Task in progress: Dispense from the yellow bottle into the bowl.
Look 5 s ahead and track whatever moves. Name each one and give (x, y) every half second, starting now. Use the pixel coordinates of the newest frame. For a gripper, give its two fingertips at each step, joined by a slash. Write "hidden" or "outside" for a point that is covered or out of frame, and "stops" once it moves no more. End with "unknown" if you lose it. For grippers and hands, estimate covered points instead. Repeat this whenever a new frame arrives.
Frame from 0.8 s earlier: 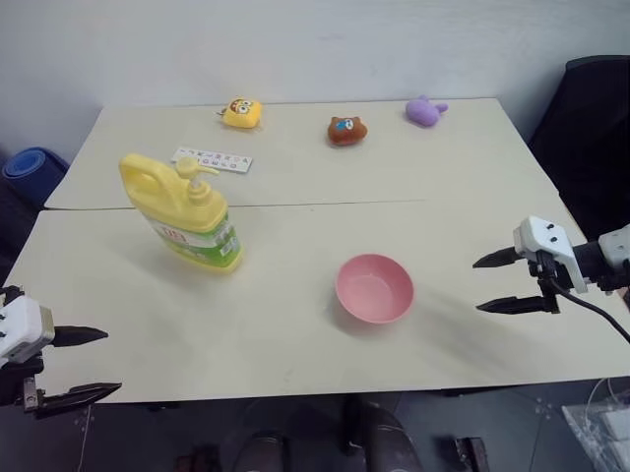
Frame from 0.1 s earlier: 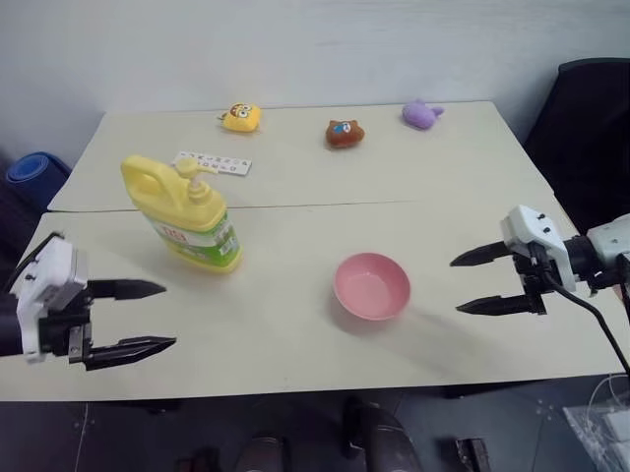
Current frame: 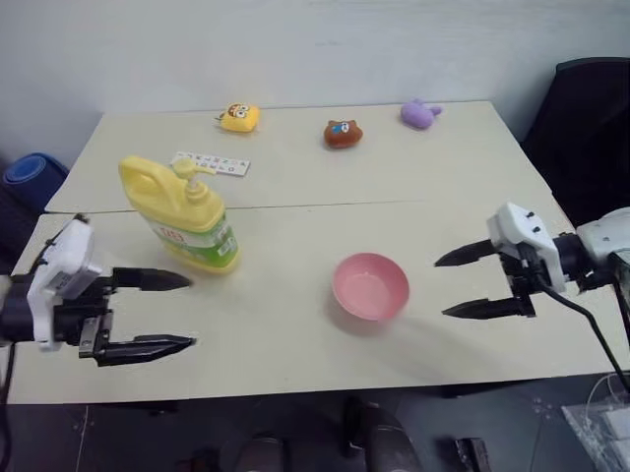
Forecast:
pink bowl: (372, 287) (369, 287) (366, 287) (352, 268) (338, 249) (282, 217) (235, 192) (224, 177) (215, 175) stops
left gripper: (193, 283)/(196, 341) (237, 290)/(230, 353) (272, 294)/(259, 361) (252, 231)/(253, 293) (232, 168)/(247, 226) (183, 118)/(194, 145) (154, 120)/(157, 126) (146, 134)/(149, 139) (157, 151)/(159, 157) (164, 156)/(167, 162) (168, 155)/(171, 161)
right gripper: (434, 265)/(441, 313) (389, 285)/(392, 324) (351, 302)/(351, 332) (347, 286)/(344, 309) (342, 270)/(337, 285) (295, 241)/(292, 254) (251, 216)/(252, 231) (241, 203)/(243, 218) (235, 201)/(237, 215) stops

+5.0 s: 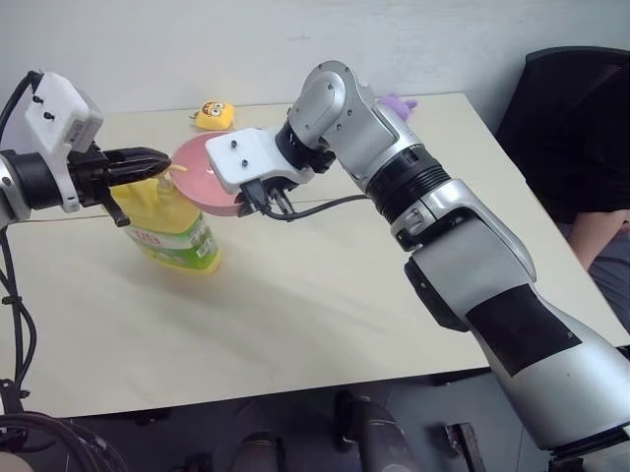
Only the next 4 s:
pink bowl: (212, 174) (218, 173) (221, 181) (220, 186) (218, 186) (214, 185) (264, 209) (323, 254) (330, 268)
left gripper: (168, 155)/(171, 161) (163, 146)/(166, 151) (167, 146)/(170, 151) (173, 152)/(176, 157) (175, 158)/(178, 163) (172, 149)/(177, 157) (121, 170)/(132, 210) (131, 285)/(138, 357) (144, 309)/(151, 377)
right gripper: (234, 202)/(238, 216) (241, 201)/(245, 215) (243, 206)/(247, 221) (243, 209)/(247, 224) (241, 210)/(245, 226) (238, 210)/(242, 225) (283, 234)/(285, 247) (332, 280)/(332, 290) (339, 271)/(347, 305)

